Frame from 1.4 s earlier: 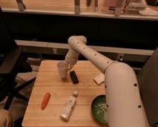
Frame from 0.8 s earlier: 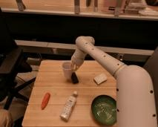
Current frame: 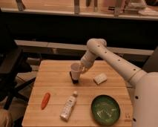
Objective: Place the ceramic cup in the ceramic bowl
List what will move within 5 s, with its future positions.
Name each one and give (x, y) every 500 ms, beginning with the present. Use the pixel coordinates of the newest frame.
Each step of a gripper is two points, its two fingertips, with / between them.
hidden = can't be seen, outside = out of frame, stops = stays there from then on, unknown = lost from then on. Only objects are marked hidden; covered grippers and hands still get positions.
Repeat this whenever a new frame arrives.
white ceramic cup: (76, 71) (79, 73) (83, 74) (88, 76) (95, 78) (102, 81) (105, 85) (107, 90) (107, 93) (107, 94) (107, 94)
robot's right gripper: (82, 75)/(81, 74) (85, 76)/(84, 75) (89, 78)/(88, 77) (95, 80)/(94, 79) (100, 82)/(99, 82) (109, 87)/(108, 86) (112, 92)/(111, 91) (114, 96)/(113, 95) (114, 98)/(112, 97) (118, 102)/(108, 94) (121, 104)/(105, 92)

